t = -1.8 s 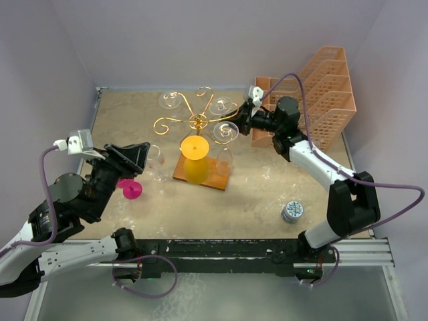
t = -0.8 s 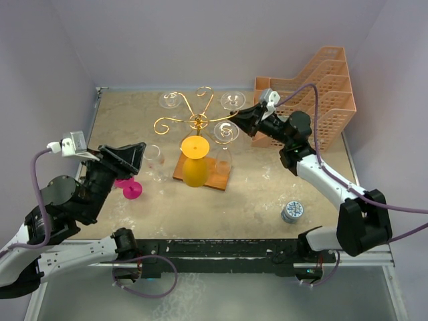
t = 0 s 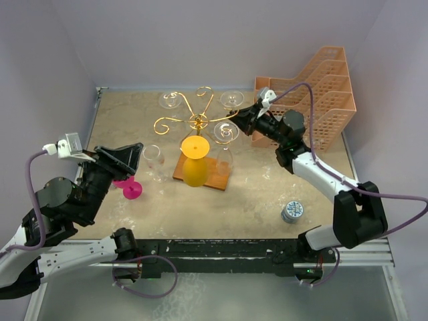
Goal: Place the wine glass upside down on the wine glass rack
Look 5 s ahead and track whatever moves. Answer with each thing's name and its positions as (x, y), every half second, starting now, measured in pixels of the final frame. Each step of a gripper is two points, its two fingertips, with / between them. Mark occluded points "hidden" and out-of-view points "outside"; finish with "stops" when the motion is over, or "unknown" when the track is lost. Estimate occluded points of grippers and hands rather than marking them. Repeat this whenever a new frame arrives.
clear wine glass: (155, 162) (155, 162) (155, 162) (155, 162) (155, 162) (155, 162) (155, 162) (154, 161) (153, 160) hidden (97, 108)
robot's left gripper: (131, 145)/(141, 143) (130, 145)/(141, 143) (130, 146)/(140, 144) (131, 147)/(142, 145) (147, 154)/(158, 152) (150, 162)/(159, 159) (154, 153)/(162, 151) (157, 157)/(161, 156) (154, 159)/(156, 159) (133, 139)/(135, 138) (93, 110)/(94, 109)
robot's right gripper: (228, 114)/(229, 113) (224, 116)/(225, 115) (223, 117)/(227, 111) (227, 125)/(234, 115) (245, 122)/(257, 116) (268, 119)/(280, 117) (269, 122)/(281, 121) (271, 123)/(283, 121) (275, 116)/(286, 115) (269, 116)/(279, 112) (257, 100)/(262, 95)

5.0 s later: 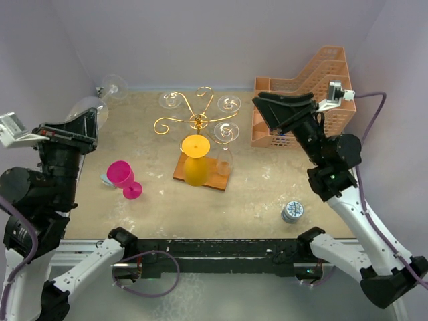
clear wine glass: (97, 105) (112, 95) (127, 88) (139, 92) (145, 95) (174, 94) (162, 102) (151, 111) (142, 120) (132, 129) (127, 128)
robot's left gripper: (92, 108)/(94, 107) (97, 98)/(98, 99) (115, 100)/(116, 101) (127, 104)/(127, 105) (129, 106)/(130, 107) (126, 120)/(131, 124) (91, 105)/(89, 107) (118, 98)/(116, 95) (119, 113)/(122, 109) (126, 118)/(127, 116) (122, 117)/(122, 116)
robot's right gripper: (255, 97)/(260, 93) (211, 79)/(211, 80) (163, 78)/(163, 82) (157, 71)/(156, 75) (150, 76)/(150, 76) (182, 75)/(182, 75) (158, 88)/(158, 88) (126, 116)/(126, 115) (129, 116)/(130, 115) (124, 126)/(124, 125) (120, 135)/(128, 125)

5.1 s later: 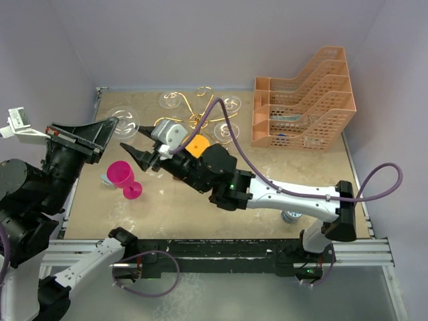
clear wine glass: (124, 128) (121, 147) (142, 156) (166, 148) (173, 140) (172, 135) (167, 133) (162, 134) (159, 136) (160, 141) (165, 142)
robot's left gripper: (116, 118)/(116, 117) (108, 134)/(108, 133) (132, 140)/(132, 140) (162, 133)/(162, 132) (172, 124)/(172, 124) (168, 119)/(169, 118) (162, 116)/(162, 116) (154, 115)/(155, 115) (155, 119)/(155, 119) (157, 127)/(158, 126) (151, 130)/(155, 127)
robot's right gripper: (121, 141)/(133, 126) (162, 159)/(172, 139) (197, 151)/(204, 136) (204, 148)/(211, 136) (215, 151)/(219, 139) (218, 152)/(221, 139) (216, 153)/(220, 140) (209, 154)/(214, 142) (207, 155)/(212, 143) (204, 156)/(210, 144) (204, 156)/(209, 144)

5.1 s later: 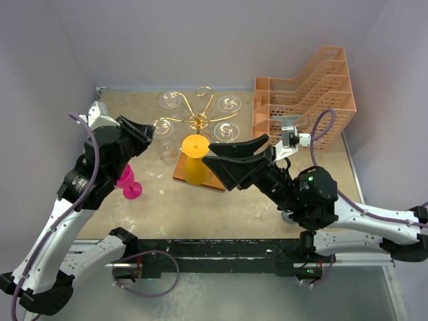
pink wine glass: (124, 179) (124, 179) (124, 179) (124, 179) (124, 179) (123, 180) (112, 156) (98, 125) (120, 108) (143, 94) (150, 101)
robot's left gripper: (148, 130)/(152, 127) (130, 131)/(143, 123) (104, 142)/(117, 135) (121, 163)/(132, 159) (126, 171)/(133, 168) (129, 171)/(129, 170) (112, 149)/(113, 148) (93, 119)/(94, 118) (111, 96)/(112, 96) (128, 96)/(128, 96) (132, 105)/(132, 105)
robot's right gripper: (204, 156)/(209, 144) (209, 151)/(215, 141) (212, 150)/(219, 143) (215, 150)/(222, 143) (222, 151)/(227, 144) (223, 151)/(228, 144) (216, 153)/(222, 146) (205, 150)/(211, 147) (200, 124)/(202, 128) (188, 116)/(189, 121) (193, 95)/(191, 100)

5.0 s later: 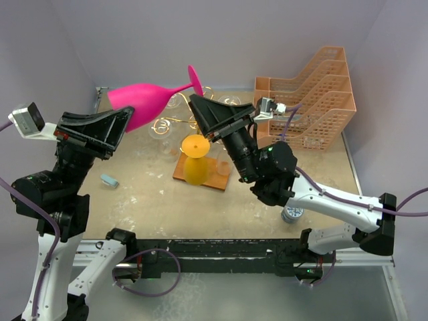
pink wine glass: (150, 101) (155, 101) (159, 100) (160, 100) (162, 101) (179, 103) (243, 103) (241, 122) (244, 136) (250, 141) (244, 142)
robot's left gripper: (131, 105)/(132, 105) (135, 105)/(135, 106) (139, 103)/(138, 104) (142, 106)/(142, 106) (144, 110)/(144, 110) (142, 113)/(142, 117) (136, 111)/(138, 117) (149, 91)/(149, 94) (175, 89)/(173, 86) (215, 113)/(216, 107) (236, 127)/(238, 123)
robot's right gripper: (192, 95)/(191, 101) (190, 92)/(187, 96) (192, 86)/(189, 91) (187, 80)/(183, 84) (178, 79)/(178, 81) (194, 82)/(194, 82) (271, 80)/(271, 80) (247, 104)/(248, 103) (245, 123)/(246, 123) (250, 127)/(250, 126) (241, 128)/(242, 128)

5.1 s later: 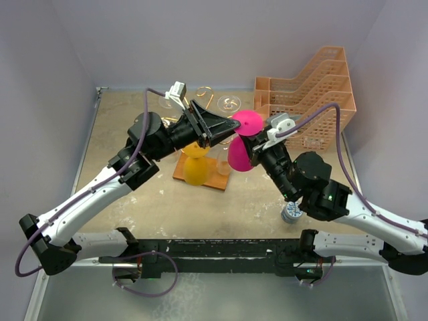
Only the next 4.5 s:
pink wine glass: (243, 142) (248, 140) (259, 120) (264, 88) (230, 55) (205, 65) (198, 79) (194, 88) (193, 95) (195, 100)
robot's left gripper: (237, 127)/(238, 123) (244, 123)/(244, 122) (251, 111)/(251, 110) (255, 71)/(255, 71) (221, 37)/(221, 37) (196, 52)/(196, 52) (189, 59)/(189, 59) (189, 74)/(189, 74) (187, 79)/(187, 79) (188, 86)/(188, 85)
robot's right gripper: (242, 128)/(242, 128) (244, 129)/(244, 129) (250, 131)/(266, 123) (287, 132)/(303, 119) (261, 141)/(275, 126) (251, 144)/(265, 130) (250, 145)/(264, 131) (251, 145)/(264, 131) (254, 144)/(267, 131) (255, 144)/(267, 131)

